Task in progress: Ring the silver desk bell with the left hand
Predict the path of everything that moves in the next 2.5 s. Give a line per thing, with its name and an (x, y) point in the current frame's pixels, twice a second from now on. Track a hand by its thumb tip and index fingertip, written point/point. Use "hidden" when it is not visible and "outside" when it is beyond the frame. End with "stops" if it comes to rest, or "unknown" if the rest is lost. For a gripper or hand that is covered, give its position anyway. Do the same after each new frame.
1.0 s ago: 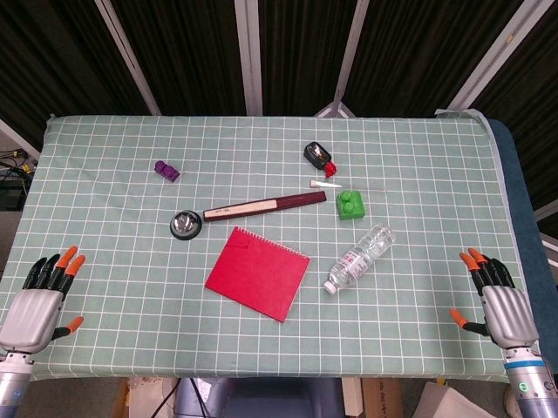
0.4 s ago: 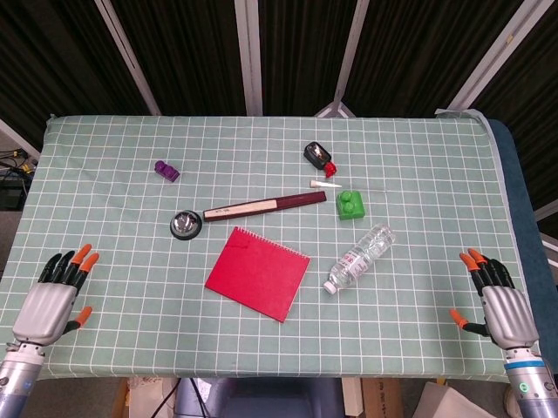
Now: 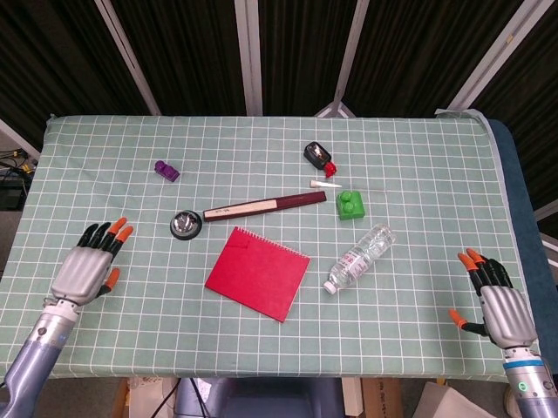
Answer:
left hand: (118, 269)/(132, 227) (162, 246)/(177, 209) (168, 247)/(183, 211) (169, 249)/(184, 212) (153, 250)/(161, 200) (112, 284)/(113, 223)

